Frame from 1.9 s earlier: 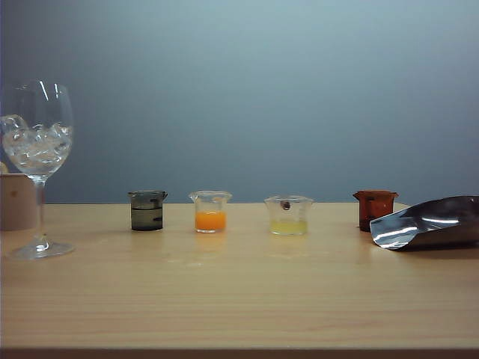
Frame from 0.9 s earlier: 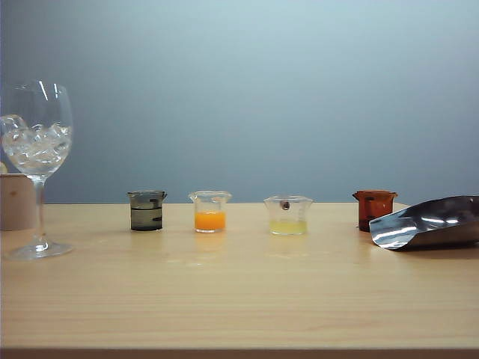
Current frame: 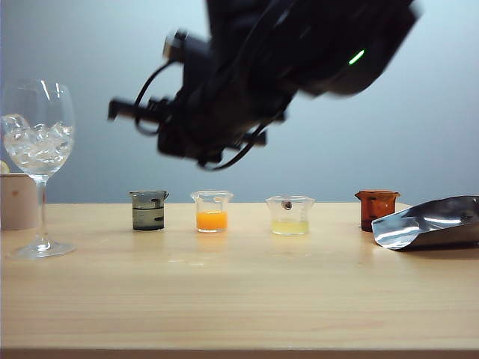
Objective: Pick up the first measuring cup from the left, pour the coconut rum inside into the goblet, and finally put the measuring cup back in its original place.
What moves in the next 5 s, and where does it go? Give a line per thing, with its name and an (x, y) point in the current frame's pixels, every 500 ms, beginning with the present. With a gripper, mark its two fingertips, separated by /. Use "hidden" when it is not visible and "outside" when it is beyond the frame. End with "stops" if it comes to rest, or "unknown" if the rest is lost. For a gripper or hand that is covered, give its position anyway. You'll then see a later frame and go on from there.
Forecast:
smoky gray measuring cup: (147, 210) (147, 210) (147, 210) (147, 210) (147, 210) (147, 210) (147, 210) (144, 210) (142, 210) (139, 195) (140, 150)
robot's right gripper: (165, 150)/(169, 150) (108, 185)/(159, 190) (119, 214)/(173, 216) (123, 216)/(176, 220) (120, 191)/(171, 197) (119, 210)/(170, 215) (118, 216)/(170, 220) (110, 214)/(161, 219) (126, 216)/(154, 218) (123, 208)/(152, 209) (124, 156)/(152, 159)

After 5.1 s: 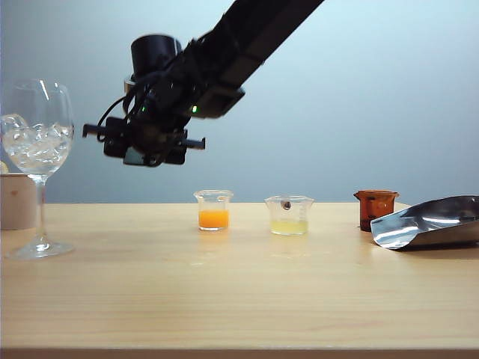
smoky gray measuring cup: (141, 145) (147, 115) (153, 91) (155, 71) (159, 52) (174, 45) (155, 18) (137, 21) (122, 27) (106, 32) (95, 45)
robot's right gripper: (126, 153)/(154, 156) (132, 123)/(160, 127) (136, 97)/(164, 104) (139, 71)/(167, 79) (140, 55)/(169, 64) (152, 25)/(182, 36) (132, 13)/(166, 29) (103, 8)/(139, 25) (98, 27)/(133, 41) (90, 42)/(122, 53) (79, 70)/(109, 73)

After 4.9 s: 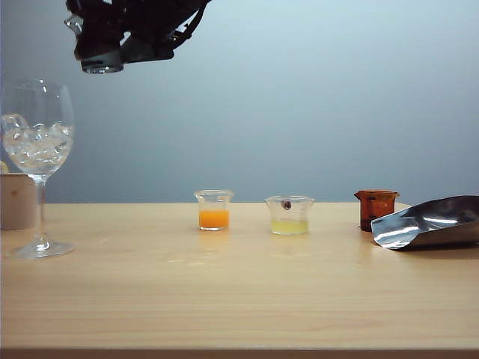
smoky gray measuring cup: (97, 43) (85, 55) (80, 64) (82, 62) (85, 58) (85, 59) (86, 61) (87, 71) (88, 61) (88, 52) (76, 52)
robot's right gripper: (80, 55)/(111, 60) (71, 71)/(99, 69) (71, 84)/(94, 73) (78, 86)/(97, 72) (80, 78)/(98, 61) (83, 80)/(99, 62) (85, 82)/(99, 62) (89, 95)/(103, 74) (92, 86)/(104, 65) (92, 72)/(103, 50) (80, 74)/(90, 51)

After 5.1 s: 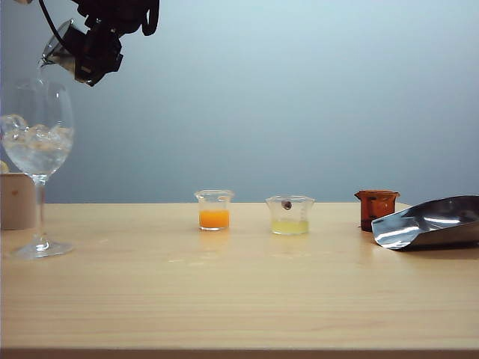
smoky gray measuring cup: (75, 52) (76, 54) (74, 51) (70, 46) (64, 40) (66, 40) (66, 38) (67, 38) (135, 61) (129, 88) (126, 151)
robot's right gripper: (81, 76)/(90, 53) (83, 79)/(90, 56) (81, 76)/(84, 50) (79, 71)/(78, 43) (76, 64)/(70, 34) (79, 64)/(71, 33) (80, 63)/(70, 32) (81, 62)/(72, 32) (129, 78)/(151, 70) (116, 101)/(142, 103) (109, 166)/(140, 168)

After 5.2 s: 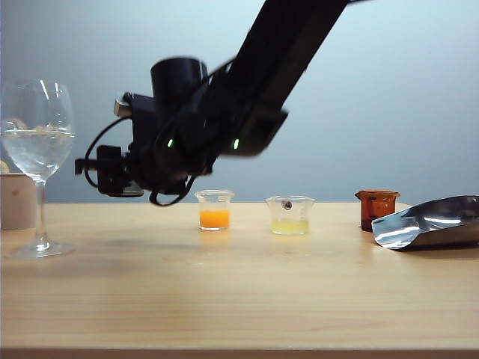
smoky gray measuring cup: (125, 174) (134, 202) (137, 210) (138, 211) (138, 211) (138, 212) (132, 213) (125, 213) stops
robot's right gripper: (111, 182)/(142, 183) (126, 210)/(156, 211) (125, 218)/(153, 218) (124, 219)/(153, 218) (119, 216)/(157, 217) (109, 215)/(161, 217) (107, 216)/(145, 217) (113, 217)/(154, 218) (148, 193)/(192, 195) (241, 60)/(245, 61) outside

